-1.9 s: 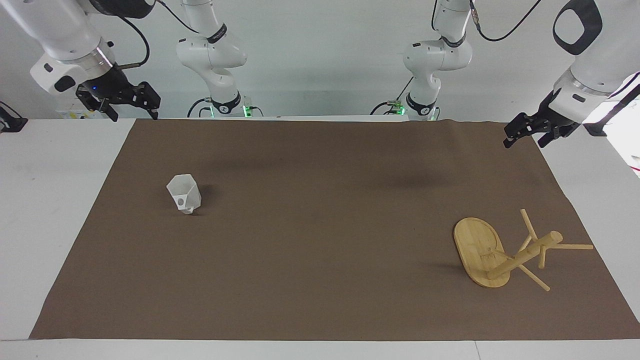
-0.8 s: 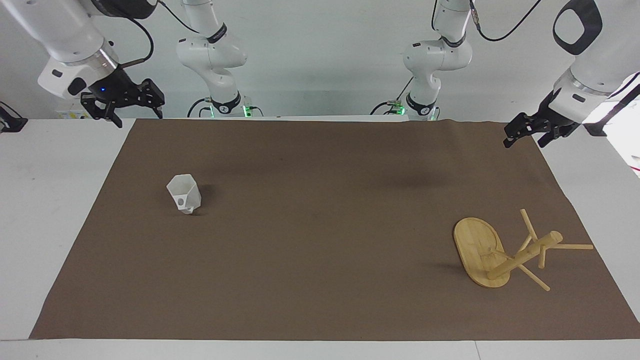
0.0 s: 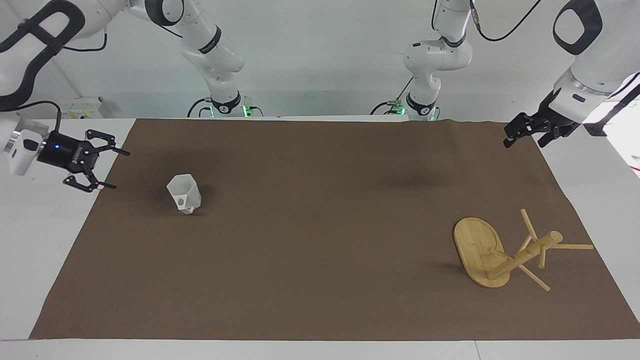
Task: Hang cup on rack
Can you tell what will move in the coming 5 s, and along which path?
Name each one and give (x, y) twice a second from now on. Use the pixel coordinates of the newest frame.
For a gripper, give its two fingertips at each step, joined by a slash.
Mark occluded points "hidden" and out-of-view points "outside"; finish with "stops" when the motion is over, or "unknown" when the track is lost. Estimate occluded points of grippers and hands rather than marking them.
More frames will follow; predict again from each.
white faceted cup: (184, 193) (184, 193) (184, 193) (184, 193) (184, 193) (186, 193) (188, 193) (191, 192) (209, 189) (294, 195) (361, 190)
robot's left gripper: (509, 145)/(541, 143) (509, 145)/(541, 143) (509, 145)/(541, 143) (509, 145)/(541, 143) (509, 145)/(541, 143) (509, 145)/(541, 143) (509, 145)/(541, 143) (509, 145)/(541, 143) (509, 145)/(541, 143) (509, 145)/(541, 143) (487, 143)/(520, 143)
robot's right gripper: (115, 186)/(128, 155) (154, 207)/(156, 181) (157, 210)/(160, 187) (170, 215)/(173, 193) (183, 213)/(185, 191) (188, 208)/(189, 188) (194, 205)/(195, 185) (205, 203)/(205, 187) (217, 198)/(216, 179) (308, 211)/(307, 190) (375, 201)/(375, 181)

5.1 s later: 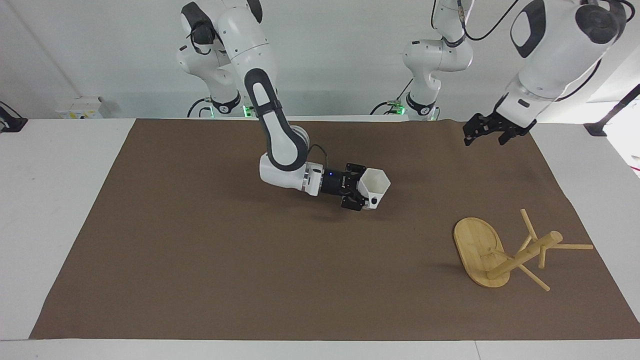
white faceted cup: (373, 188) (378, 186) (377, 186) (376, 187) (376, 187) (392, 201) (431, 232) (457, 250) (466, 251) (474, 249) (480, 249)
robot's left gripper: (474, 143)/(506, 142) (411, 158)/(439, 151) (387, 175)/(413, 167) (386, 185)/(401, 180) (387, 184)/(388, 184) (400, 194)/(401, 193) (443, 230)/(444, 229) (465, 242)/(465, 241) (468, 241)/(468, 240) (476, 239)/(476, 238) (481, 237)/(481, 236)
robot's right gripper: (378, 201)/(379, 181) (383, 199)/(384, 180) (383, 200)/(384, 180) (382, 201)/(383, 181) (383, 200)/(384, 180) (367, 212)/(370, 188) (296, 225)/(295, 200) (205, 202)/(211, 173) (144, 150)/(169, 125) (124, 126)/(161, 115) (123, 120)/(161, 116)

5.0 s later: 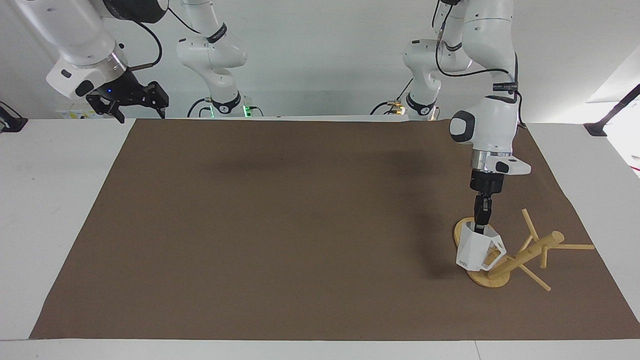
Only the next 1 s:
white faceted cup: (479, 248) (487, 257) (492, 258)
robot's left gripper: (480, 237)/(480, 236) (486, 234)/(485, 231) (505, 222)/(508, 204)

